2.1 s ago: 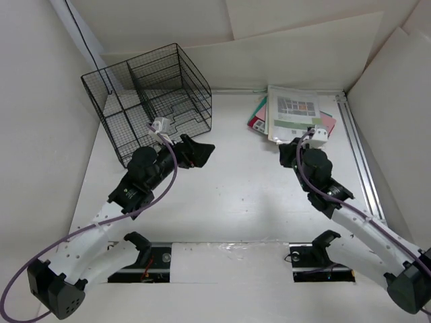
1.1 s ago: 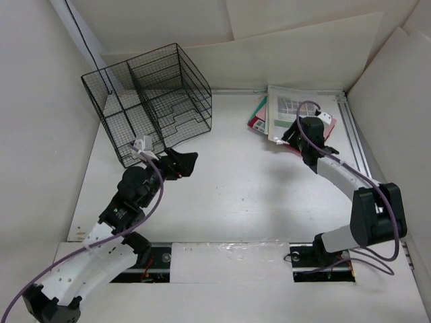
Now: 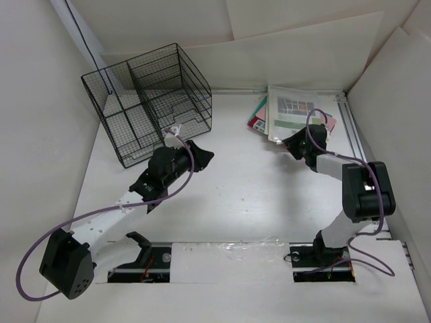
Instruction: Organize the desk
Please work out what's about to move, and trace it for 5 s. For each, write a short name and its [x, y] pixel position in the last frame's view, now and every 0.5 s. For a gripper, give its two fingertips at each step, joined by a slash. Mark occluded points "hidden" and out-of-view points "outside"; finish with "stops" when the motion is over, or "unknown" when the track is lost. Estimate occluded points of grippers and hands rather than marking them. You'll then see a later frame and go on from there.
white and green document pouch: [294, 115] [294, 114] [294, 125] [292, 135] [291, 140] [291, 143] [291, 147] [287, 148] [278, 145] [253, 120] [209, 56]
robot's left gripper: [209, 152]/[212, 152] [222, 160]/[231, 161] [246, 157]/[255, 158] [261, 158]/[270, 158] [268, 156]/[277, 155] [271, 156]/[281, 154] [274, 158]/[282, 156] [277, 159]/[278, 159] [270, 154]/[272, 154] [255, 119]/[257, 119] [205, 40]/[206, 40]
robot's right gripper: [284, 141]/[289, 147] [285, 141]/[285, 141] [288, 147]/[288, 147] [286, 159]/[286, 159] [284, 168]/[284, 168] [283, 170]/[283, 170] [282, 176]/[282, 176] [277, 179]/[281, 181] [281, 161]/[298, 168] [289, 157]/[307, 165] [284, 160]/[302, 167]

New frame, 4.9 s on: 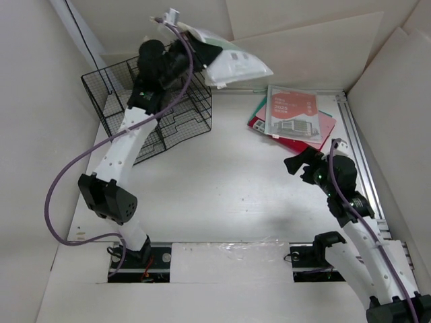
white and green document pouch: [222, 57] [145, 54] [152, 65] [160, 75] [157, 82] [147, 82] [150, 84] stops
robot's left gripper: [218, 47]/[220, 47] [156, 45]/[157, 44] [169, 61]/[171, 60] [173, 63]/[174, 63] [163, 80]/[164, 80] [139, 92]/[140, 91] [144, 86]/[146, 85] [137, 110]/[154, 97] [128, 113]/[148, 97] [128, 114]/[146, 96] [126, 120]/[140, 103]
robot's right gripper: [285, 160]/[303, 167] [281, 162]/[298, 168] [280, 162]/[297, 168] [278, 164]/[295, 170] [276, 164]/[293, 169] [276, 165]/[292, 169] [272, 168]/[272, 168] [212, 131]/[227, 131] [190, 112]/[203, 118] [186, 106]/[192, 110] [186, 104]/[186, 104]

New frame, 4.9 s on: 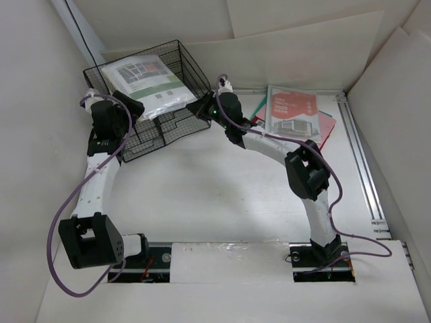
white and green document pouch: [148, 85] [153, 82] [161, 83] [165, 83] [165, 83] [165, 83] [165, 83] [167, 83] [172, 81] [165, 81] [163, 82]
robot's left gripper: [126, 122]/[141, 103] [132, 114]/[143, 100] [137, 101]/[147, 88] [137, 93]/[145, 83] [136, 94]/[144, 84] [136, 94]/[144, 84] [137, 92]/[141, 87] [138, 87]/[140, 84] [134, 68]/[137, 66] [137, 72]/[141, 68] [128, 60]/[148, 44]
robot's right gripper: [187, 106]/[187, 106] [193, 89]/[193, 89] [212, 87]/[212, 87] [198, 102]/[217, 103] [211, 61]/[224, 64] [207, 76]/[218, 80] [208, 80]/[213, 82] [212, 81]/[212, 81] [215, 87]/[215, 87] [203, 92]/[203, 92] [192, 95]/[209, 97]

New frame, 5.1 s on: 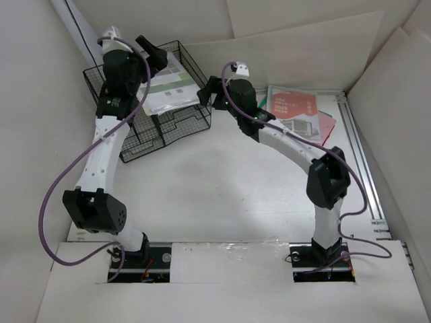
robot's left gripper: [142, 66]/[164, 51] [228, 112]/[255, 113] [223, 131]/[246, 130] [221, 122]/[246, 120] [270, 110]/[274, 110] [262, 121]/[273, 121] [266, 124]/[273, 124] [262, 125]/[273, 124] [267, 125]/[269, 125] [263, 128]/[265, 128] [262, 135]/[268, 134]
robot's right gripper: [199, 91]/[218, 94] [275, 107]/[275, 107] [309, 118]/[309, 118] [312, 120]/[312, 120] [315, 121]/[315, 121] [322, 117]/[322, 117] [321, 119]/[321, 119] [320, 120]/[320, 120] [320, 120]/[320, 120] [319, 121]/[319, 121] [315, 124]/[315, 125]

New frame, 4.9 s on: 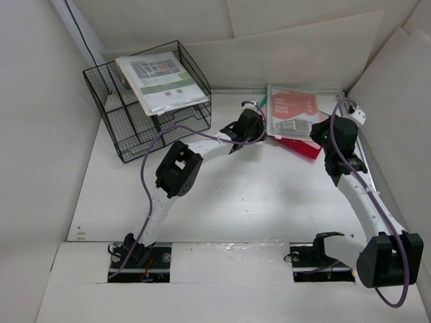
red and white document pouch: [293, 113] [293, 113] [293, 113] [293, 113] [293, 113] [293, 113] [293, 113] [293, 113] [293, 113] [284, 122] [272, 130]
robot's left gripper: [260, 135]/[266, 134] [268, 131]/[275, 130] [264, 134]/[271, 133] [262, 137]/[268, 136] [263, 141]/[270, 140] [269, 132]/[276, 130] [269, 130]/[276, 128] [266, 132]/[273, 130] [269, 133]/[273, 133] [261, 137]/[263, 137] [244, 153]/[247, 153]
robot's right gripper: [315, 125]/[315, 125] [315, 124]/[316, 125] [314, 124]/[316, 126] [313, 124]/[315, 126] [312, 124]/[314, 126] [312, 124]/[314, 126] [312, 124]/[314, 126] [309, 124]/[312, 126] [309, 124]/[312, 126] [308, 123]/[312, 126] [292, 134]/[304, 143]

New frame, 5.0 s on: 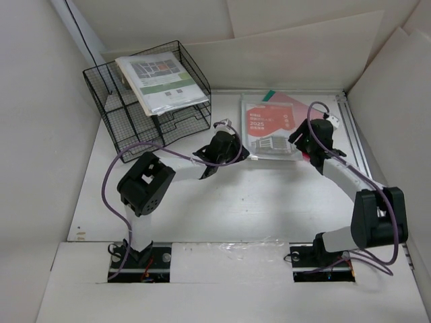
red and white document pouch: [271, 130] [271, 130] [271, 130] [269, 131] [253, 109] [218, 52] [158, 57] [172, 76] [174, 81] stops
robot's left gripper: [243, 154]/[248, 152] [240, 139]/[253, 135] [246, 137]/[256, 133] [251, 137]/[253, 137] [246, 117]/[247, 116] [200, 46]/[201, 45] [157, 57]/[159, 55] [156, 75]/[161, 71] [143, 84]/[163, 69] [127, 63]/[150, 46] [220, 95]/[239, 92]
robot's right gripper: [291, 135]/[303, 144] [292, 135]/[303, 143] [290, 130]/[301, 138] [290, 129]/[301, 136] [300, 115]/[311, 123] [303, 114]/[314, 121] [301, 115]/[313, 122] [301, 116]/[313, 122] [301, 116]/[313, 123] [300, 115]/[317, 126] [325, 126]/[336, 139]

